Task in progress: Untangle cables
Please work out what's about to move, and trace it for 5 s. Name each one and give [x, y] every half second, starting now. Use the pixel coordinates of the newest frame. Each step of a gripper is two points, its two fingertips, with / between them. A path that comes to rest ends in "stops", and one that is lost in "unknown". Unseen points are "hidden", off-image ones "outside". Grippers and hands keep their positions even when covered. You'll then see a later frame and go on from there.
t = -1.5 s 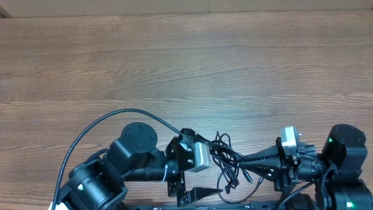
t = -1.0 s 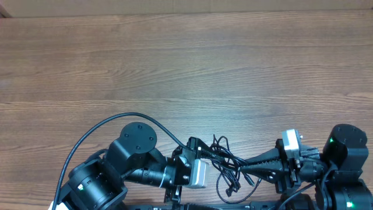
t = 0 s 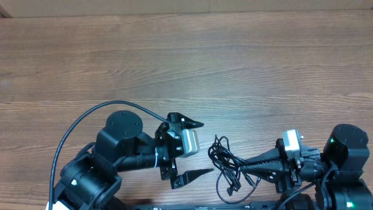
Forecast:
tangled black cables: [229, 166] [229, 165] [230, 164] [232, 155] [233, 146] [229, 143] [226, 143] [223, 138] [224, 140] [225, 140] [223, 136]
robot's left gripper: [203, 126]/[212, 168] [218, 133]/[220, 167] [223, 151]/[223, 151] [210, 115]/[210, 115] [209, 97]/[220, 125] [221, 102]/[224, 128] [222, 120]/[222, 120] [216, 109]/[216, 110] [212, 108]/[212, 108] [225, 122]/[225, 122] [215, 108]/[215, 108]
robot's right gripper: [241, 165]/[241, 165] [241, 165]/[241, 165] [241, 164]/[240, 164] [244, 144]/[244, 144] [244, 128]/[244, 128] [235, 128]/[235, 128] [237, 128]/[237, 128] [236, 130]/[236, 130] [234, 132]/[240, 111] [237, 123]/[237, 123] [237, 126]/[237, 126]

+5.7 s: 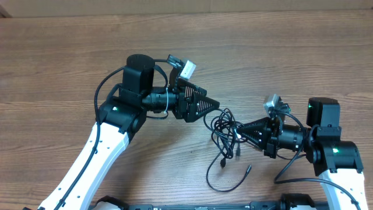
tangled black cables: [224, 138] [226, 143] [228, 147] [230, 149] [231, 147] [231, 142] [229, 129] [228, 126] [229, 133] [231, 136] [233, 139]
robot's left gripper: [206, 93]/[218, 104] [215, 102]/[220, 126] [222, 119]/[223, 125] [217, 119]/[221, 133] [219, 120]/[221, 139] [221, 127]/[221, 127] [231, 93]/[231, 93] [218, 80]/[228, 85] [217, 87]/[220, 111] [226, 106]/[233, 127] [224, 117]/[227, 126]

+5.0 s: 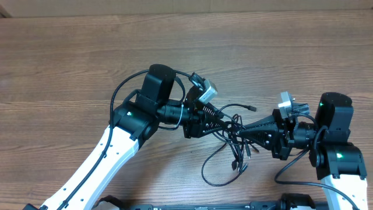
tangled black cables: [233, 139] [233, 140] [235, 139] [234, 137] [231, 135] [229, 133] [229, 133] [228, 134] [228, 132] stops
robot's left gripper: [224, 117]/[227, 126] [225, 118]/[229, 129] [228, 124]/[228, 124] [213, 103]/[213, 103] [204, 97]/[223, 105] [220, 109]/[224, 126] [222, 110]/[225, 130] [228, 120]/[228, 124] [228, 121]/[228, 121] [231, 111]/[231, 111] [231, 102]/[234, 112]

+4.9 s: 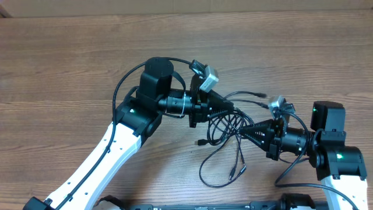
tangled black cables: [228, 128] [230, 131] [230, 132] [230, 132] [230, 132] [228, 135] [226, 129] [226, 116] [222, 104] [222, 95] [236, 109]
robot's left gripper: [232, 106]/[233, 108] [223, 101]/[233, 119] [223, 104]/[231, 120] [225, 108]/[229, 117] [227, 112]/[227, 112] [206, 108]/[207, 108] [176, 104]/[198, 92] [188, 74]/[204, 92] [189, 74]/[204, 94] [189, 73]/[204, 91] [179, 70]/[193, 84]
robot's right gripper: [241, 130]/[241, 130] [239, 132]/[239, 132] [238, 134]/[238, 134] [238, 135]/[238, 135] [238, 135]/[238, 135] [238, 133]/[238, 133] [238, 133]/[238, 133] [244, 98]/[244, 98] [235, 72]/[235, 72] [232, 52]/[232, 52] [230, 79]/[230, 79]

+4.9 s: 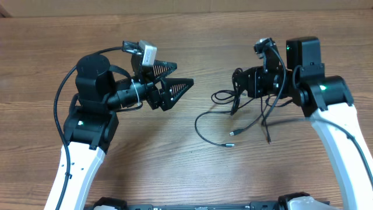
tangled black cables: [241, 105] [213, 124] [207, 134] [210, 133] [212, 137] [211, 142] [210, 143] [226, 124] [234, 127] [227, 141] [216, 148]
robot's left gripper: [177, 67]/[193, 82] [184, 84]/[187, 104] [201, 105]/[197, 125] [205, 110]/[205, 110] [203, 80]/[204, 82] [207, 109]/[201, 130] [206, 121]/[206, 121] [226, 98]/[226, 98] [240, 88]/[241, 88] [197, 66]/[197, 66] [205, 119]/[207, 152]
robot's right gripper: [236, 78]/[236, 78] [224, 110]/[224, 110] [223, 122]/[223, 122] [224, 130]/[224, 130] [228, 139]/[228, 139] [225, 138]/[225, 138] [224, 139]/[224, 138] [225, 138]/[225, 138] [231, 142]/[231, 142] [235, 146]/[235, 146] [230, 144]/[230, 144]

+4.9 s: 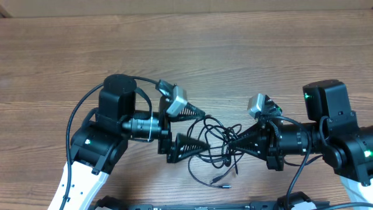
tangled black cables: [217, 147] [211, 152] [210, 142] [210, 131] [213, 133] [216, 136] [220, 146] [222, 162] [223, 163] [222, 158] [221, 151]
robot's left gripper: [204, 115]/[210, 145] [207, 125]/[207, 142] [206, 112]/[206, 112] [190, 104]/[190, 104] [220, 104]/[220, 104] [192, 97]/[192, 97] [167, 99]/[193, 94] [208, 114]/[213, 141] [209, 138]/[209, 157] [210, 135]/[210, 156] [222, 135]/[223, 142]
robot's right gripper: [231, 144]/[231, 144] [229, 149]/[229, 149] [229, 150]/[229, 150] [229, 147]/[229, 147] [225, 128]/[225, 128] [226, 136]/[226, 136] [226, 140]/[226, 140] [228, 157]/[228, 157] [223, 139]/[223, 139] [221, 129]/[221, 129] [219, 119]/[219, 119]

